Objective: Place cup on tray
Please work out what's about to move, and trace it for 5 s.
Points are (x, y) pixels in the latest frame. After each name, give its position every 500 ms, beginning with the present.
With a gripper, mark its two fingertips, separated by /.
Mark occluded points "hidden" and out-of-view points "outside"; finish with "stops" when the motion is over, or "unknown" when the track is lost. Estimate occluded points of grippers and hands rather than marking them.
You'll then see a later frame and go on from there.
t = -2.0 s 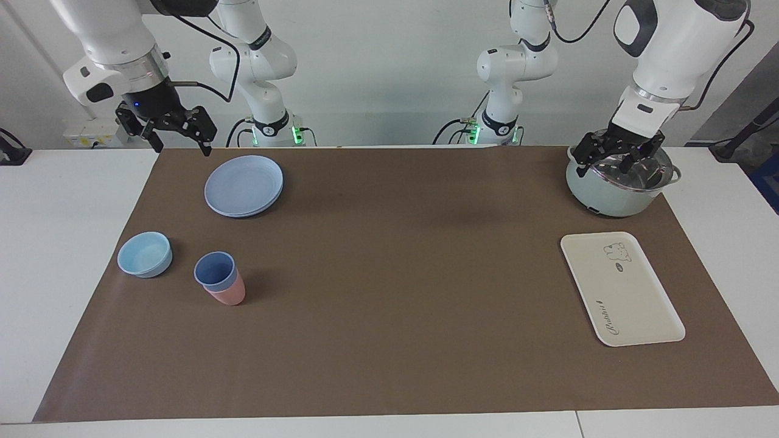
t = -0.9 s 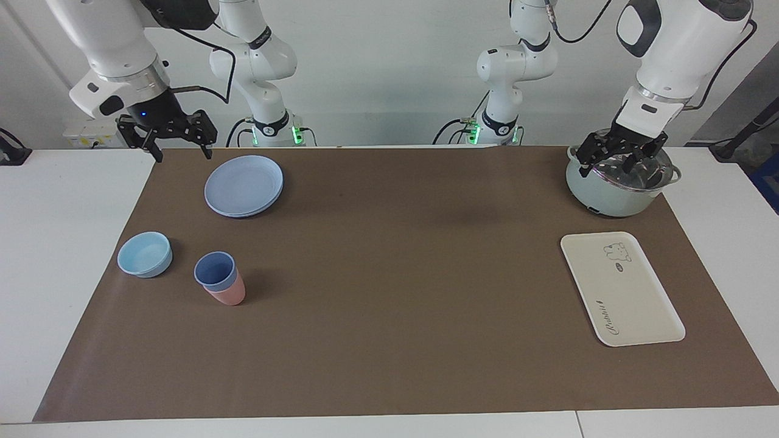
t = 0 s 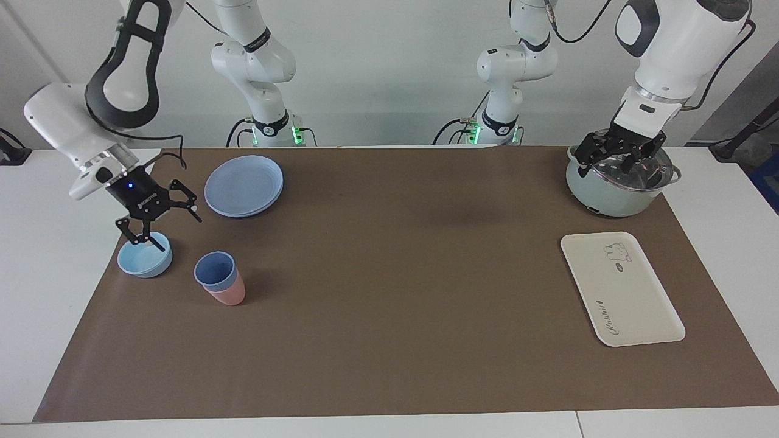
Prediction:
blue cup: (218, 275) (218, 275) (218, 275) (218, 275) (223, 279) (220, 280) (232, 242) (302, 220) (365, 200) (386, 191) (387, 192)
pink cup: (223, 283) (223, 283) (223, 283) (223, 283) (226, 284) (225, 284) (236, 247) (297, 223) (351, 205) (370, 197) (370, 198)
robot's left gripper: (584, 174)/(623, 170) (584, 174)/(623, 170) (583, 174)/(623, 170) (582, 174)/(622, 171) (582, 178)/(621, 175) (579, 179)/(617, 175) (549, 178)/(581, 179) (493, 185)/(517, 190) (429, 211)/(450, 214) (404, 199)/(426, 203) (406, 196)/(413, 197)
robot's right gripper: (165, 249)/(199, 223) (193, 285)/(223, 258) (208, 296)/(236, 269) (212, 300)/(241, 273) (221, 302)/(247, 278) (217, 300)/(243, 274) (234, 265)/(262, 237) (320, 234)/(345, 209) (365, 215)/(384, 193) (373, 215)/(391, 193) (373, 216)/(391, 194)

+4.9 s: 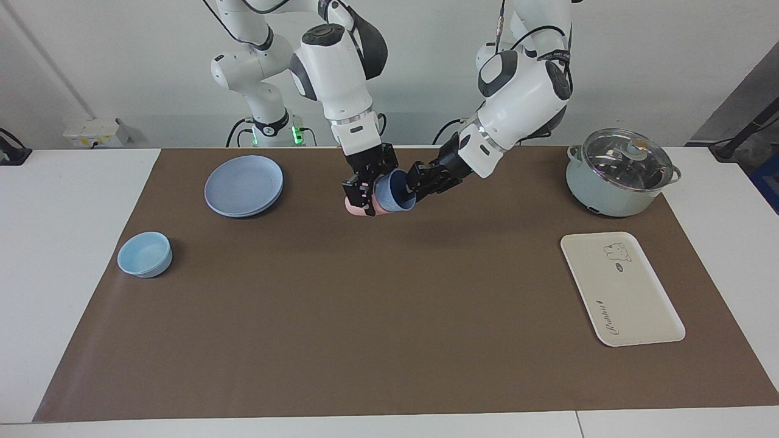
blue cup: (387, 192) (390, 192) (450, 209) (532, 227) (605, 226) (638, 232) (635, 248) (633, 253) stops
pink cup: (370, 198) (372, 199) (355, 208) (319, 223) (253, 249) (218, 272) (218, 283) stops
robot's left gripper: (404, 196)/(415, 198) (410, 196)/(412, 196) (469, 204)/(471, 204) (583, 227)/(585, 227) (662, 218)/(664, 219) (657, 232)/(659, 232) (655, 245)/(657, 245) (651, 252)/(656, 252) (648, 250)/(672, 249) (655, 222)/(679, 222) (625, 184)/(658, 187)
robot's right gripper: (373, 216)/(391, 193) (375, 217)/(393, 195) (366, 223)/(386, 201) (287, 254)/(316, 228) (214, 285)/(245, 257) (215, 296)/(240, 267) (216, 303)/(237, 274) (214, 301)/(235, 274) (216, 299)/(239, 267) (204, 285)/(229, 251) (181, 253)/(212, 221)

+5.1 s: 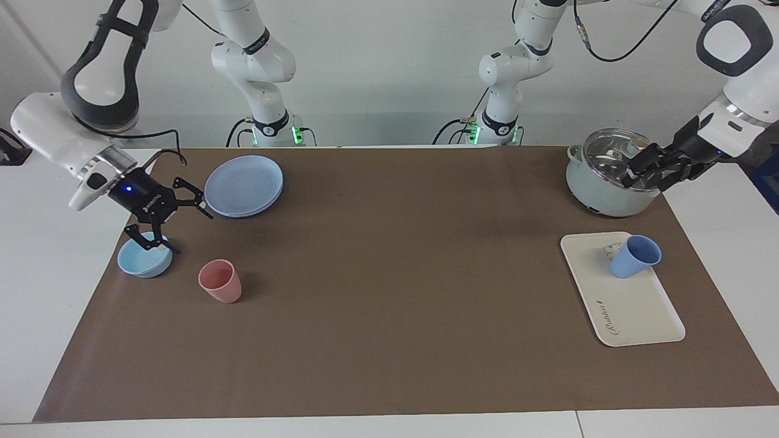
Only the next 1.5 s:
robot's left gripper: (616, 182)/(651, 186) (594, 170)/(635, 172) (595, 166)/(637, 165) (596, 173)/(637, 172)
robot's right gripper: (181, 253)/(213, 223) (197, 239)/(238, 226) (193, 195)/(236, 194) (160, 135)/(206, 136)

